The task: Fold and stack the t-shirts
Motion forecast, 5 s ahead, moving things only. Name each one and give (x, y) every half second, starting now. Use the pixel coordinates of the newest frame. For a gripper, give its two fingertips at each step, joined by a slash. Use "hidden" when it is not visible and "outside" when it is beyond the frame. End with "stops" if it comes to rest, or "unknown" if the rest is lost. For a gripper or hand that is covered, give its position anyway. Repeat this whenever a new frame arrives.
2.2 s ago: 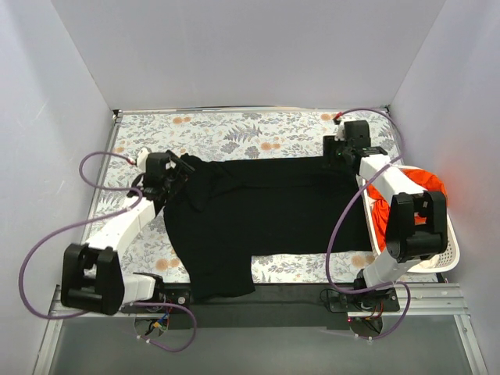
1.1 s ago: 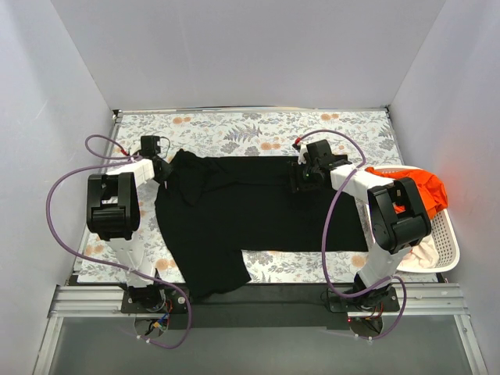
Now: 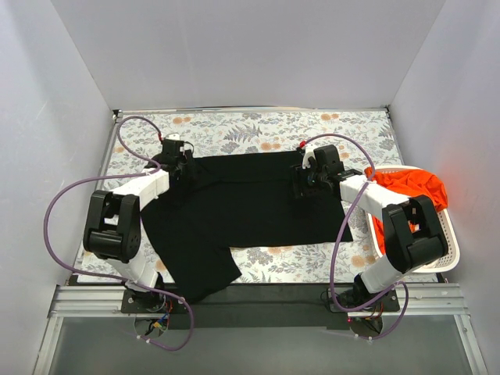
robot's left gripper: (176, 179)/(193, 175) (184, 183)/(191, 182) (188, 187)/(191, 187) (191, 203)/(194, 203) (192, 199)/(195, 199) (190, 211)/(204, 208) (151, 168)/(160, 161) (155, 161)/(162, 155) (156, 159)/(158, 157) (142, 160)/(147, 156) (141, 166)/(161, 150)

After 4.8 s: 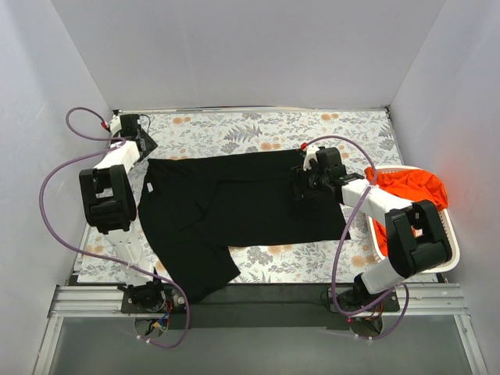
black t-shirt: (231, 207) (231, 207) (231, 207) (231, 207) (231, 207) (231, 207) (231, 207) (234, 201) (236, 195) stops
robot's left gripper: (134, 163)/(149, 150) (177, 184)/(201, 172) (190, 203)/(212, 192) (202, 206)/(219, 198) (222, 218)/(242, 215) (207, 201)/(227, 195) (167, 173)/(177, 165) (160, 169)/(169, 163) (163, 159)/(175, 149) (142, 150)/(159, 134) (147, 220)/(161, 203)
robot's right gripper: (287, 193)/(298, 190) (293, 195)/(308, 192) (301, 202)/(319, 199) (304, 201)/(323, 198) (304, 203)/(323, 200) (307, 197)/(325, 196) (318, 163)/(329, 165) (314, 153)/(322, 155) (318, 140)/(327, 143) (329, 132)/(344, 136) (312, 197)/(327, 198)

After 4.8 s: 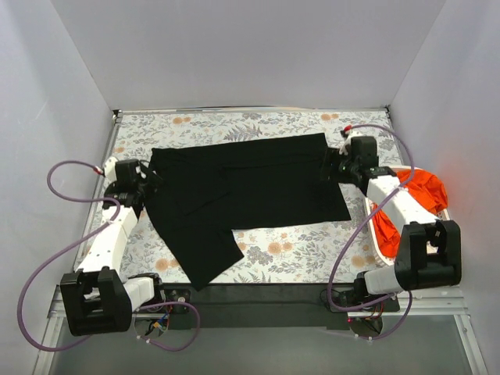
robot's left gripper: (142, 198)/(157, 180) (154, 228)/(163, 218) (153, 237)/(164, 226) (159, 233)/(164, 229) (161, 231)/(164, 229) (160, 228)/(162, 226) (160, 228)/(162, 226) (159, 228)/(161, 226) (158, 226)/(160, 224) (156, 225)/(158, 223) (155, 212)/(157, 210)
robot's right gripper: (317, 173)/(332, 175) (315, 207)/(330, 208) (317, 207)/(332, 208) (319, 208)/(334, 209) (325, 214)/(341, 215) (335, 221)/(349, 223) (339, 217)/(352, 218) (339, 216)/(350, 218) (342, 215)/(343, 215) (344, 209)/(345, 209) (343, 187)/(343, 187)

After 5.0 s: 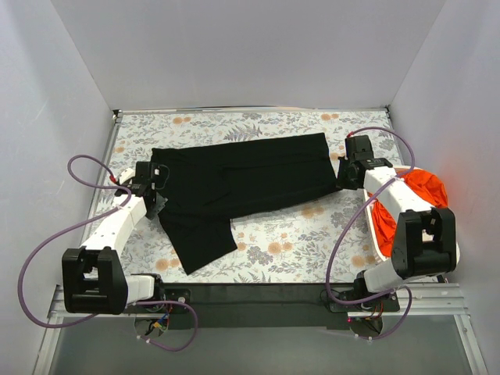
black t-shirt: (234, 186) (234, 178) (234, 176) (234, 175) (234, 174) stops
robot's left gripper: (155, 212)/(157, 210) (152, 199)/(154, 197) (154, 191)/(156, 189) (155, 192)/(157, 190) (155, 196)/(156, 194) (154, 195)/(156, 193) (152, 180)/(153, 178) (153, 186)/(157, 181) (140, 183)/(156, 164) (164, 229)/(181, 214) (178, 230)/(186, 224)
robot's right gripper: (342, 186)/(343, 186) (339, 176)/(339, 176) (337, 172)/(337, 172) (335, 175)/(336, 175) (333, 169)/(333, 170) (331, 172)/(332, 172) (331, 172)/(332, 172) (330, 171)/(335, 171) (319, 160)/(334, 160) (301, 188)/(316, 186) (300, 202)/(315, 200)

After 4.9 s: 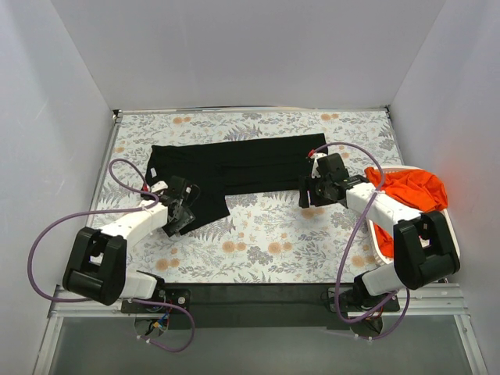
robot's left gripper: (176, 231)/(188, 223) (185, 206)/(187, 204) (187, 149)/(189, 147) (186, 129)/(188, 128) (186, 129)/(188, 128) (187, 140)/(190, 138) (180, 152)/(182, 150) (178, 171)/(182, 169) (160, 180)/(168, 172) (149, 195)/(154, 188) (143, 208)/(147, 202)
robot's right gripper: (300, 204)/(315, 201) (301, 204)/(317, 201) (304, 201)/(320, 198) (306, 200)/(322, 197) (307, 197)/(323, 195) (307, 197)/(323, 195) (306, 196)/(322, 193) (306, 196)/(322, 193) (305, 182)/(318, 180) (307, 181)/(319, 181) (312, 198)/(325, 198)

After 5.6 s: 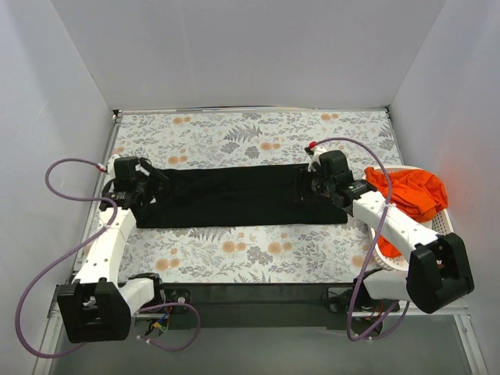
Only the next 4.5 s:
robot's left gripper: (151, 195)/(165, 179) (212, 172)/(231, 173) (220, 170)/(233, 175) (217, 172)/(227, 176) (218, 175)/(223, 178) (220, 176)/(223, 177) (213, 198)/(224, 203) (168, 187)/(188, 179) (167, 191)/(180, 181) (171, 186)/(182, 177)
robot's right gripper: (285, 195)/(298, 193) (279, 191)/(293, 191) (289, 194)/(304, 195) (292, 195)/(307, 196) (292, 195)/(307, 196) (292, 195)/(307, 196) (283, 194)/(296, 194) (254, 198)/(263, 199) (226, 193)/(231, 194) (222, 190)/(227, 191)

